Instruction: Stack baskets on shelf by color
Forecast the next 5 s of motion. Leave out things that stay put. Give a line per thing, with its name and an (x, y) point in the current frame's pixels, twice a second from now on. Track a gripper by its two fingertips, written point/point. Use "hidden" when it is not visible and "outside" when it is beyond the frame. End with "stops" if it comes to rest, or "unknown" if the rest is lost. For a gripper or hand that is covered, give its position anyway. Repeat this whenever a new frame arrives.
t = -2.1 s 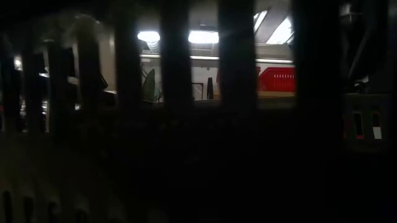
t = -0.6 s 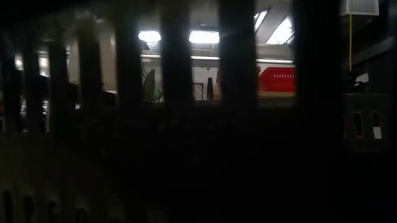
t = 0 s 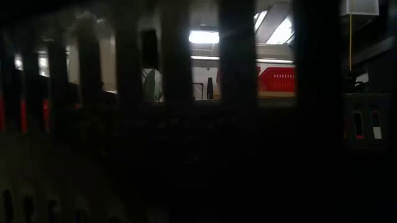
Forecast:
black plastic basket: (198, 127) (198, 127) (198, 127) (230, 127) (261, 127) (341, 131) (350, 146) (352, 146) (345, 145) (330, 103) (323, 40)
red plastic basket: (31, 131) (40, 131) (143, 134) (165, 134) (187, 135) (200, 135) (200, 135) (200, 135) (198, 135) stops
robot's left gripper: (188, 81)/(189, 81) outside (70, 129)/(52, 131) outside outside (258, 86)/(260, 81) outside outside outside (120, 17)/(114, 16) (117, 23)/(112, 23)
robot's right gripper: outside outside outside outside outside outside outside outside outside outside/(396, 123) outside

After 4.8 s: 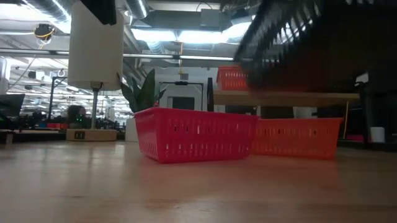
black plastic basket: (323, 40) hidden (324, 14) (335, 28) (339, 42) (340, 46) (333, 57) (327, 67) (329, 72) (331, 77) (331, 79)
robot's left gripper: (117, 22)/(112, 22) (113, 45)/(108, 47) (109, 67)/(104, 70) (119, 72)/(116, 74) (132, 72)/(131, 74) (135, 73)/(134, 76) (138, 72)/(137, 75) stops
robot's right gripper: outside outside outside (348, 20)/(348, 20) (342, 40)/(342, 40) (322, 21)/(322, 21) (319, 50)/(319, 50) (334, 58)/(334, 58) (333, 59)/(330, 58) (324, 40)/(321, 43) (342, 62)/(338, 65)

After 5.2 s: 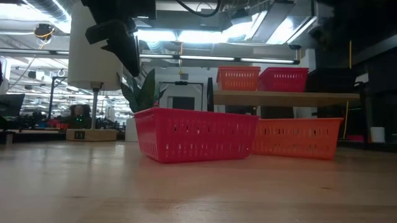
orange plastic basket: (294, 138) (294, 138) (294, 138) (288, 138) (301, 138) (272, 54) (249, 29) (241, 50) (240, 64) (240, 73) (240, 76)
robot's left gripper: (140, 72)/(139, 74) (140, 72)/(139, 74) (140, 72)/(140, 74) (140, 72)/(140, 74) (139, 72)/(138, 74) (128, 65)/(125, 67) (119, 57)/(114, 58) stops
robot's right gripper: (327, 52)/(323, 54) (339, 93)/(332, 93) (340, 112)/(332, 111) (330, 128)/(323, 126) (330, 133)/(329, 133) (328, 36)/(328, 36) (243, 3)/(243, 3) (239, 43)/(239, 43) (237, 54)/(237, 54) (231, 42)/(231, 42) (239, 17)/(237, 22)

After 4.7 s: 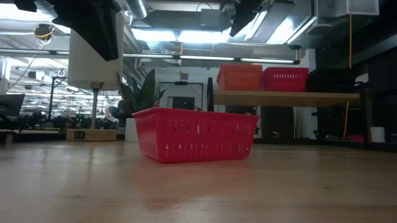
red plastic basket: (196, 135) (196, 135) (288, 138) (375, 141) (375, 141) (375, 141) (375, 141) (374, 141) (371, 141) (371, 141) (368, 125)
red plastic basket: hidden hidden hidden hidden hidden hidden (369, 116) (371, 127) (371, 139) (371, 139) (368, 124)
robot's left gripper: (119, 57)/(115, 58) (122, 74)/(118, 75) (202, 112)/(202, 114) (174, 97)/(172, 100) (125, 79)/(122, 80) (120, 80)/(117, 82) stops
robot's right gripper: (229, 36)/(229, 36) (271, 40)/(267, 45) outside/(388, 82) outside outside outside (396, 131)/(389, 130) (385, 126)/(380, 126) (357, 108)/(357, 108) (348, 120)/(350, 119) (351, 134)/(351, 134)

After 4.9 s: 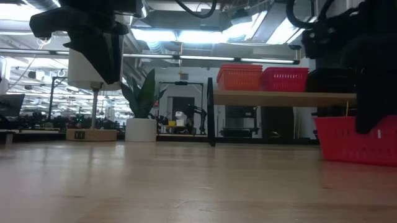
red plastic basket: (371, 141) (354, 62) (316, 24) (284, 35) (283, 61) (284, 68) (284, 73) (284, 78) stops
red plastic basket: (371, 139) (354, 60) (316, 23) (284, 34) (283, 60) (284, 66) (284, 71) (284, 77) stops
robot's left gripper: (120, 80)/(116, 82) (120, 80)/(116, 82) (122, 80)/(118, 82) (125, 79)/(122, 81) (132, 81)/(130, 83) (133, 83)/(131, 85) (133, 83)/(131, 85) (115, 74)/(113, 77) (102, 76)/(98, 74) (99, 79)/(94, 77) (103, 80)/(99, 78)
robot's right gripper: (351, 135)/(352, 133) (369, 51)/(369, 51) (291, 5)/(291, 5) (292, 28)/(292, 28) (284, 58)/(284, 58) (284, 59)/(282, 58) (281, 48)/(278, 48) (312, 22)/(309, 28) outside/(333, 6) (276, 22)/(274, 26) (268, 61)/(269, 60)

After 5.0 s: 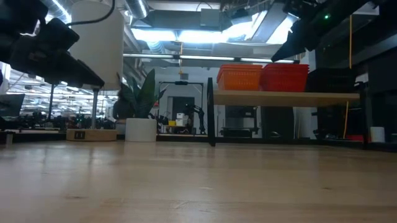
robot's right gripper: (268, 61)/(269, 60) (277, 67)/(279, 65) (267, 57)/(269, 57) (278, 23)/(275, 28) (292, 84)/(288, 86) (295, 64)/(292, 67) (302, 39)/(300, 44) (306, 50)/(302, 54) (308, 52)/(304, 54) (311, 42)/(307, 45) (311, 43)/(307, 45)

